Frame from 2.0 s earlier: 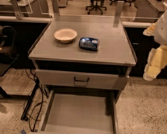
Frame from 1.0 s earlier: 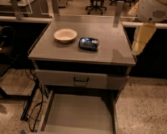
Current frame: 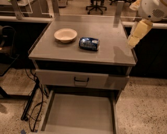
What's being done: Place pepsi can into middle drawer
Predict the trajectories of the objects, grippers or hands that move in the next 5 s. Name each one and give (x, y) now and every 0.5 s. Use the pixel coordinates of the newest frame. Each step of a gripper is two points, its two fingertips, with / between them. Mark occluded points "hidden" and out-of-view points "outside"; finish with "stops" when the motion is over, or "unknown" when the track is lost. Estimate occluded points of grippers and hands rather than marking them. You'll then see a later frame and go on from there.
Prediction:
blue pepsi can: (89, 44) (89, 44) (89, 44) (89, 44) (89, 44) (89, 44) (89, 44) (89, 44) (89, 44) (90, 42) (91, 40)
gripper with yellow fingers: (129, 47)/(130, 7) (113, 56)/(120, 18) (104, 61)/(113, 24) (98, 63)/(107, 29) (91, 65)/(101, 34) (90, 61)/(100, 31) (89, 57)/(99, 28) (88, 60)/(97, 33) (86, 54)/(93, 29) (87, 47)/(92, 33) (86, 43)/(90, 35)

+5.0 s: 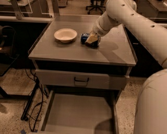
blue pepsi can: (91, 40) (91, 40) (91, 40) (93, 41) (98, 42) (101, 45) (101, 51) (102, 58) (105, 66) (104, 73) (101, 80)
gripper with yellow fingers: (86, 43)/(90, 35) (86, 43)/(90, 35) (86, 43)/(90, 35) (89, 43)/(93, 35) (92, 45)/(97, 36) (95, 48)/(100, 38) (95, 54)/(100, 44) (96, 62)/(101, 51) (99, 71)/(103, 59) (100, 78)/(104, 66) (96, 84)/(100, 74)

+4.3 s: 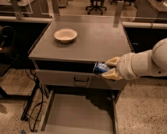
blue pepsi can: (106, 71) (102, 78) (98, 85) (95, 95) (92, 103) (89, 107) (87, 112) (85, 118) (85, 121) stops
gripper with yellow fingers: (101, 75)/(105, 63) (97, 82)/(101, 71) (94, 89)/(98, 79) (91, 99)/(95, 89) (88, 107)/(92, 97) (86, 111)/(90, 102) (84, 116)/(87, 107) (81, 122)/(85, 112) (81, 124)/(84, 115) stops

